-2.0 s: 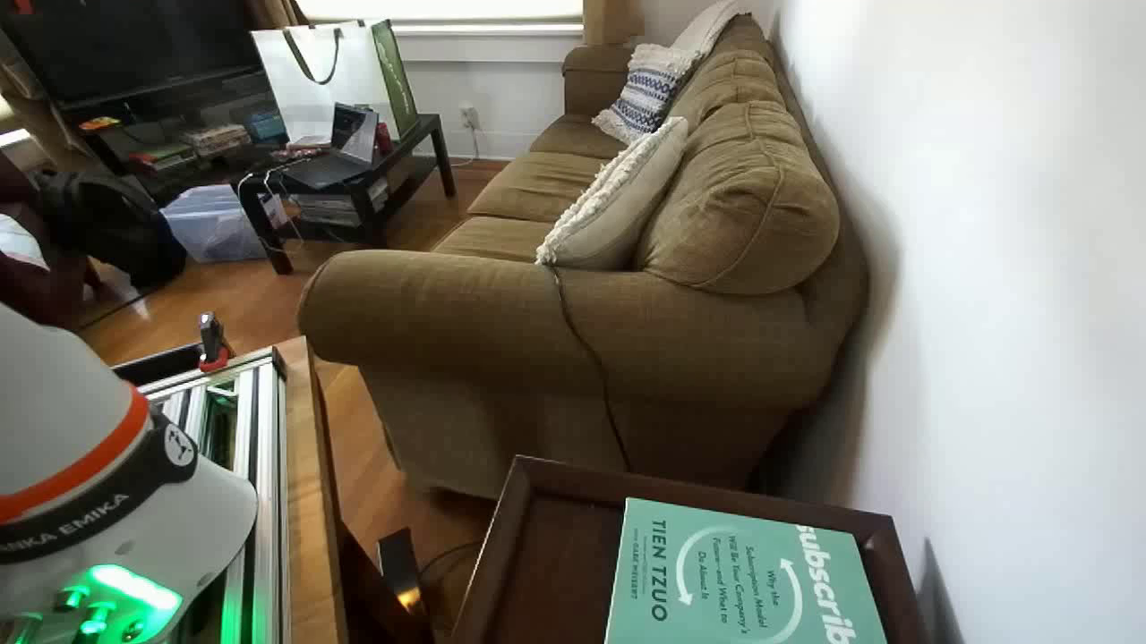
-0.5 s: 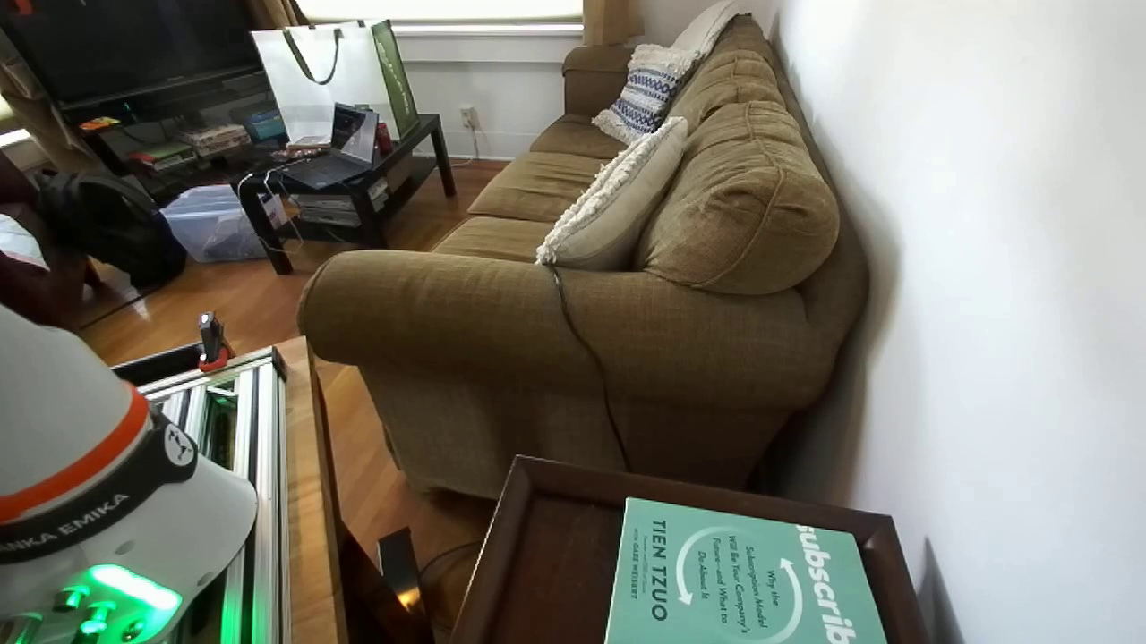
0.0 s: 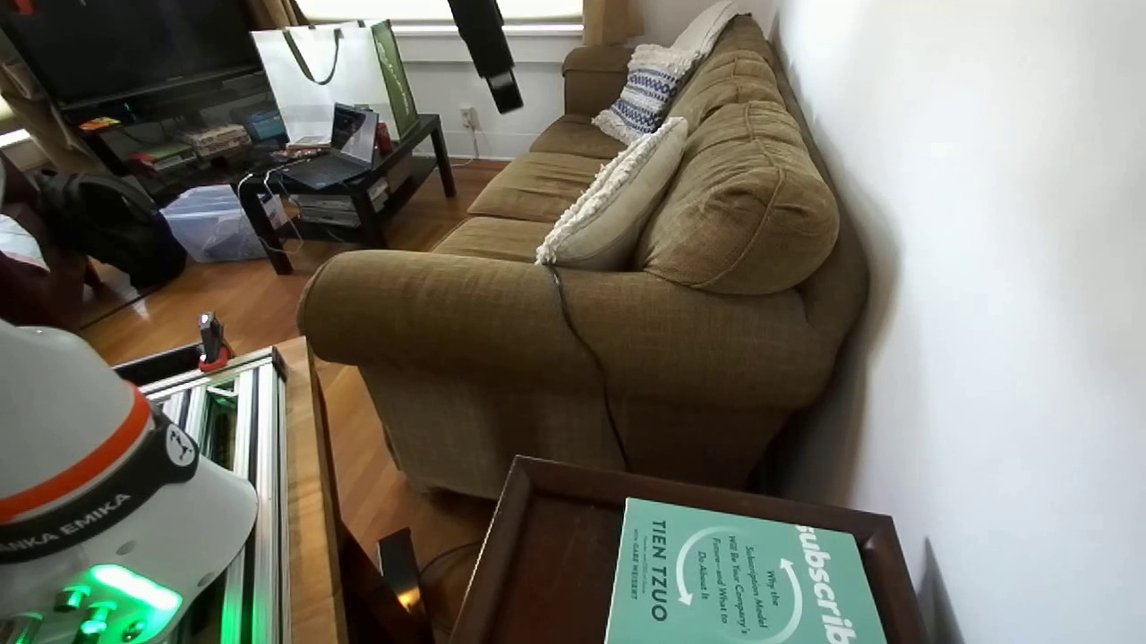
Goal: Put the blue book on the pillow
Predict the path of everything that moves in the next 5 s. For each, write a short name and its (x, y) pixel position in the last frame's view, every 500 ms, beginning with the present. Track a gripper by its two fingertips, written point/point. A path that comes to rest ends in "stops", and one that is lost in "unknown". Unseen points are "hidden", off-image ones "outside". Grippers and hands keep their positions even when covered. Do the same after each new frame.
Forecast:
gripper: (515, 113)/(499, 67) (576, 279)/(570, 212) (621, 441)/(617, 347) (629, 473)/(625, 375) (629, 473)/(625, 374) (624, 491)/(627, 391) (618, 550)/(628, 448) outside/(650, 542) outside/(673, 593) outside/(674, 600) outside/(689, 589)

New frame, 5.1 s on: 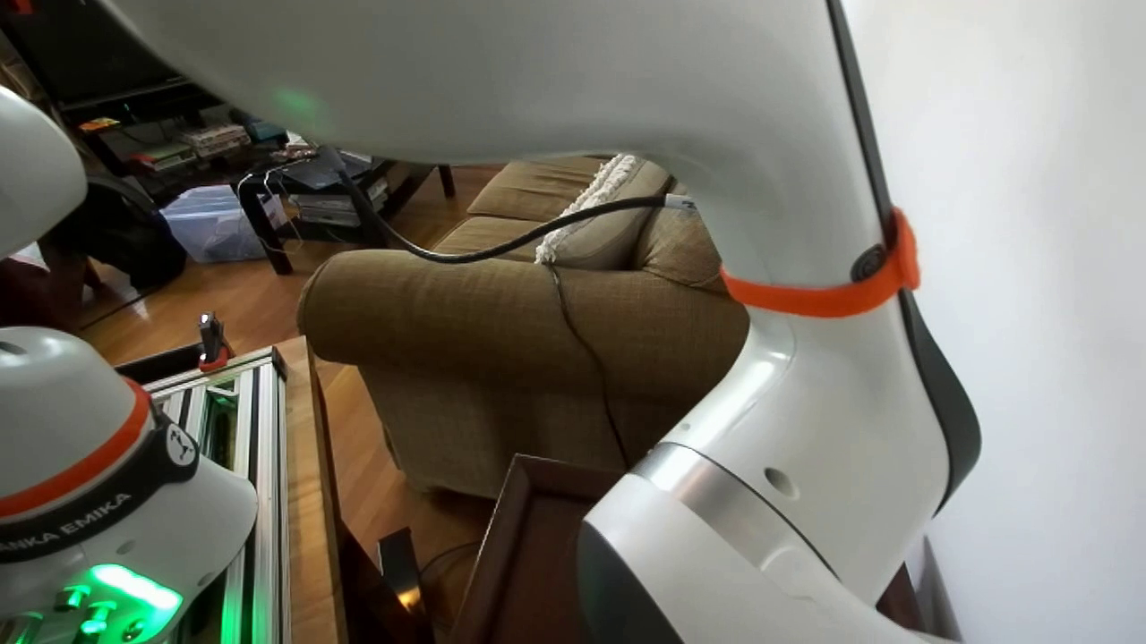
gripper: outside/(691, 588) outside/(665, 589) outside/(651, 565) outside/(647, 563) outside/(656, 573) outside/(661, 567) (625, 613)/(676, 532) (639, 578)/(683, 525) (666, 535)/(694, 509) (679, 488)/(698, 470) (656, 460)/(675, 441)

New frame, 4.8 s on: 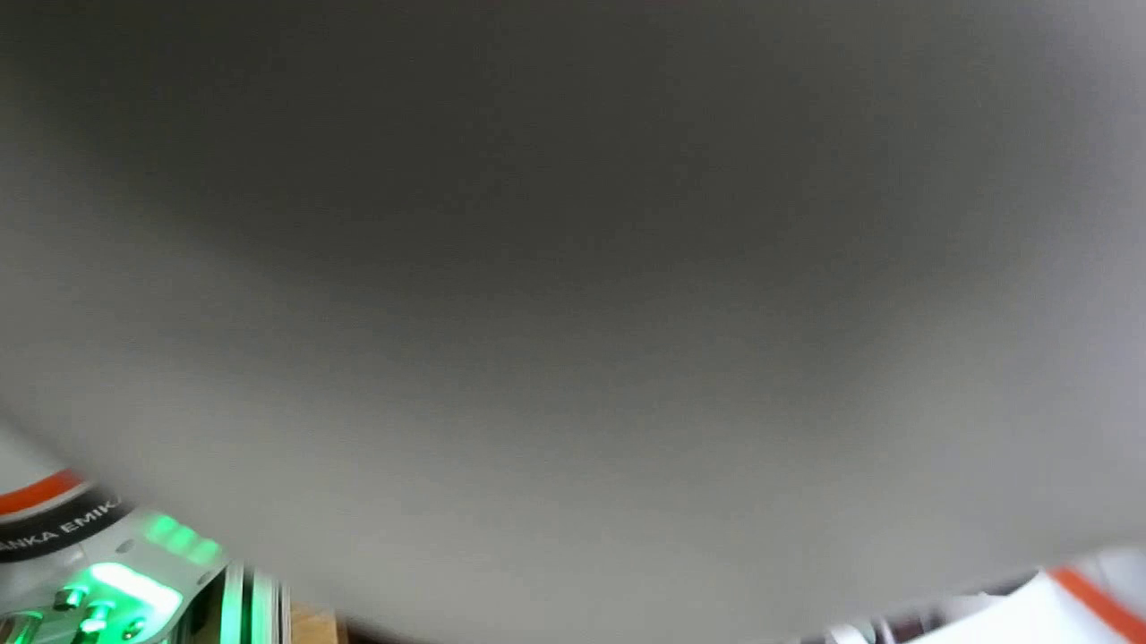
blue-green book: hidden (748, 540) (684, 451) (630, 388) (577, 325) hidden hidden hidden hidden hidden (612, 112)
gripper: (668, 469)/(686, 450) (642, 450)/(660, 430) (610, 424)/(626, 403) (583, 393)/(596, 370) (534, 346)/(542, 318) (463, 277)/(465, 248) (405, 214)/(399, 184) (406, 215)/(401, 185) (446, 180)/(442, 158) (482, 128)/(479, 110) (553, 140)/(551, 123)

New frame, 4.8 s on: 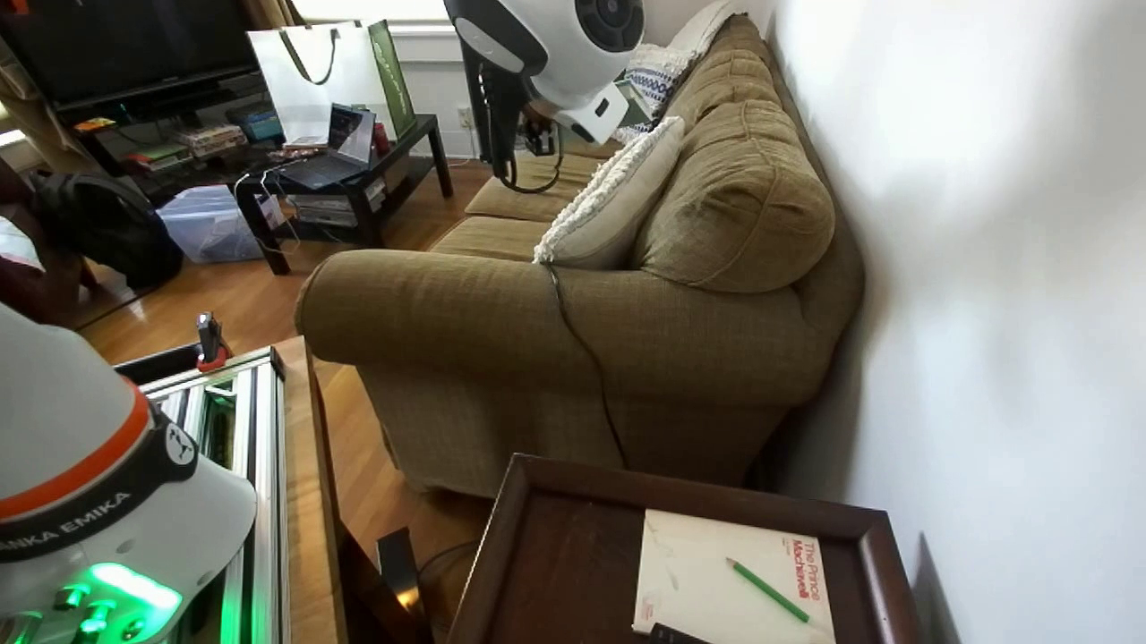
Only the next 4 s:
blue-green book: (595, 100) (638, 130) (659, 134) (677, 138) (679, 163) (668, 170) stops
gripper: (526, 134)/(522, 118) (576, 146)/(575, 131) (590, 137)/(590, 122) (625, 148)/(623, 132) (642, 186)/(632, 146) (681, 178)/(653, 137) (678, 182)/(637, 139) (667, 199)/(620, 145) (608, 255)/(569, 183)

